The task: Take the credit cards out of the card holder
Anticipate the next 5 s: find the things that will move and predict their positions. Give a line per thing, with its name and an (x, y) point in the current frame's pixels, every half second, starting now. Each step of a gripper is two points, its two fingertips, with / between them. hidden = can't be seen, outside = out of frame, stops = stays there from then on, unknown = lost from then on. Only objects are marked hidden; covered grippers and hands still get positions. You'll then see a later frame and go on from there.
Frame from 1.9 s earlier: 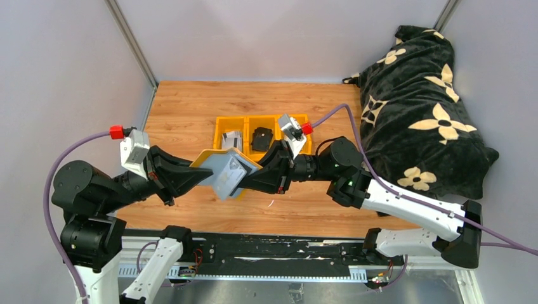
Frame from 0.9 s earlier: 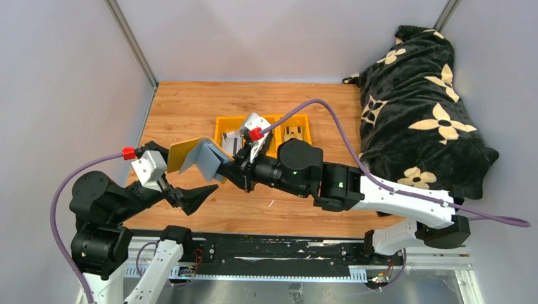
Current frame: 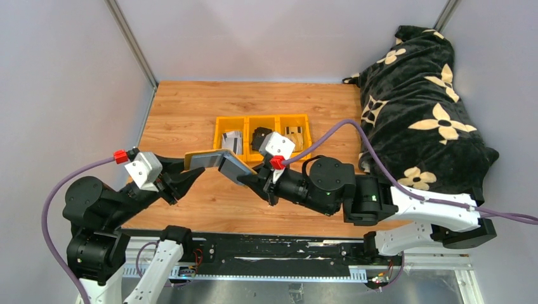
yellow card holder with grey sleeves: (220, 165) (222, 182) (233, 181) (233, 181) (234, 176) (236, 170) (237, 162) (237, 157) stops
silver card with black stripe: (208, 161) (208, 177) (218, 181) (218, 178) (219, 175) (221, 168) (224, 161) (224, 156) (222, 153) (222, 152) (224, 156)
black card: (235, 170) (238, 187) (245, 186) (245, 189) (245, 183) (247, 176) (248, 169) (248, 162) (247, 156) (245, 155) (245, 159)
robot's left gripper: (198, 158)/(204, 166) (216, 165)/(222, 185) (216, 173)/(219, 195) (218, 178)/(218, 180) (218, 174)/(218, 177) (219, 169)/(219, 170) (225, 160)/(225, 161) (221, 147)/(221, 148) (222, 149)/(222, 150) (224, 152)/(225, 153) (224, 156)/(224, 156)
robot's right gripper: (238, 176)/(239, 174) (241, 192)/(241, 189) (251, 189)/(251, 187) (251, 194)/(251, 192) (252, 186)/(252, 184) (253, 192)/(252, 190) (262, 162)/(265, 151) (267, 154)/(269, 142) (233, 171)/(234, 162) (228, 166)/(227, 161) (227, 163)/(227, 163)

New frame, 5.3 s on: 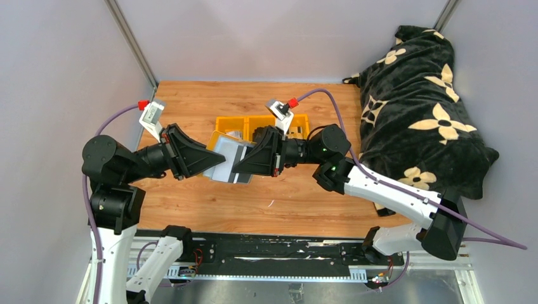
yellow card holder with grey sleeves: (235, 158) (234, 157) (234, 158) (219, 148) (209, 144) (214, 152) (219, 159) (223, 166) (227, 172) stops
silver card with black stripe: (228, 160) (229, 161) (234, 165) (251, 149) (260, 135) (249, 137) (238, 139) (232, 141) stops
black card: (247, 164) (247, 163) (248, 165) (232, 152) (221, 145) (225, 154) (230, 162) (233, 170) (236, 176) (237, 183) (241, 183)
robot's left gripper: (225, 155)/(225, 157) (223, 156)/(223, 156) (223, 155)/(223, 155) (215, 146)/(215, 146) (201, 142)/(201, 142) (206, 151)/(206, 151) (211, 159)/(211, 159) (210, 165)/(210, 165) (212, 169)/(212, 169) (220, 177)/(220, 177) (220, 181)/(220, 181)
robot's right gripper: (232, 168)/(232, 168) (236, 170)/(234, 168) (240, 169)/(240, 169) (255, 160)/(255, 160) (263, 138)/(263, 138) (242, 133)/(242, 133) (230, 137)/(230, 137) (224, 138)/(230, 138) (232, 111)/(244, 104) (244, 176)/(236, 150) (225, 183)/(223, 178)

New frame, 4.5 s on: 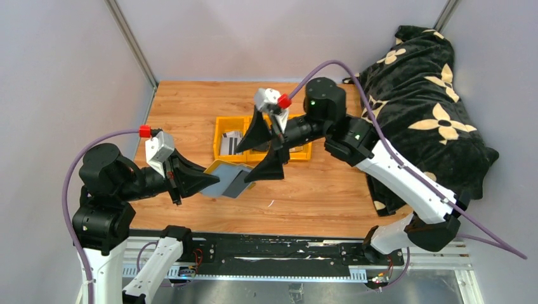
yellow card holder with grey sleeves: (226, 178) (229, 175) (232, 173) (226, 170) (225, 174) (225, 180) (223, 179) (219, 178) (221, 175) (219, 170) (216, 167)
black card: (237, 183) (241, 183) (244, 183) (237, 184) (234, 187) (233, 192) (226, 192) (218, 192) (211, 186) (208, 174) (206, 173)
robot's left gripper: (220, 177)/(220, 178) (220, 181)/(220, 181) (216, 175)/(221, 196) (215, 177)/(217, 183) (215, 177)/(215, 177) (217, 183)/(217, 183) (215, 176)/(222, 197) (217, 179)/(224, 203) (219, 187)/(219, 188) (214, 175)/(215, 175) (207, 174)/(208, 174)
robot's right gripper: (244, 177)/(236, 151) (225, 182)/(224, 178) (231, 168)/(231, 168) (225, 166)/(225, 166) (230, 178)/(227, 167) (225, 189)/(220, 170) (221, 183)/(221, 183) (219, 175)/(219, 175) (216, 175)/(217, 170) (215, 174)/(221, 154) (220, 162)/(221, 159)

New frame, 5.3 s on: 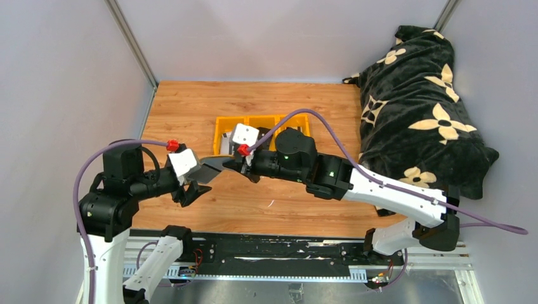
yellow card holder with grey sleeves: (214, 167) (223, 167) (233, 167) (233, 161) (234, 155) (235, 160) (234, 164) (232, 165) (230, 168) (232, 170) (233, 170)
black card: (204, 173) (212, 172) (219, 171) (221, 164) (223, 157) (225, 162) (225, 167) (223, 167) (224, 169) (229, 173) (231, 174)
robot's left gripper: (204, 166)/(213, 187) (215, 166)/(221, 181) (223, 174)/(224, 183) (224, 178)/(224, 179) (225, 164)/(225, 165) (226, 172)/(227, 172) (226, 174)/(226, 174) (226, 174)/(226, 174) (226, 174)/(228, 184) (227, 180)/(227, 184) (227, 181)/(226, 182)
robot's right gripper: (224, 161)/(224, 161) (239, 166)/(239, 166) (244, 165)/(244, 165) (247, 167)/(248, 159) (272, 150)/(274, 138) (236, 169)/(238, 160) (238, 169)/(239, 161) (230, 163)/(230, 160) (231, 165)/(231, 165) (237, 167)/(237, 167) (242, 170)/(240, 168)

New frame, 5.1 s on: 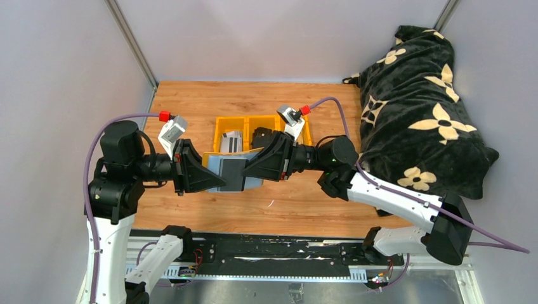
black card: (232, 175) (235, 175) (240, 174) (253, 161) (271, 143) (282, 131) (268, 137) (261, 138) stops
robot's right gripper: (242, 171)/(240, 169) (245, 174)/(245, 174) (251, 177)/(251, 176) (243, 174)/(242, 174) (270, 163)/(270, 163) (280, 134)/(280, 134) (262, 134)/(262, 134) (256, 142)/(256, 142) (254, 123)/(266, 123) (260, 127)/(266, 115) (231, 170)/(234, 148)

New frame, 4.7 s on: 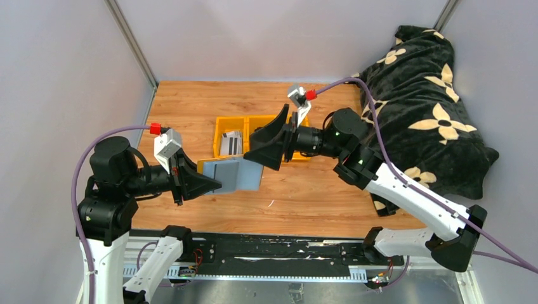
robot's left gripper: (222, 182)/(222, 184) (222, 183)/(222, 184) (221, 182)/(222, 183) (221, 180)/(222, 183) (222, 182)/(223, 189) (222, 171)/(222, 181) (223, 168)/(223, 170) (219, 163)/(219, 165) (215, 164)/(218, 171) (215, 169)/(216, 172) (216, 170)/(218, 173)
robot's right gripper: (244, 153)/(249, 137) (225, 172)/(229, 150) (226, 167)/(228, 157) (230, 161)/(230, 161) (233, 163)/(233, 163) (240, 160)/(240, 160) (240, 161)/(240, 161) (238, 166)/(238, 166) (231, 169)/(231, 169) (231, 171)/(231, 171) (229, 174)/(229, 174)

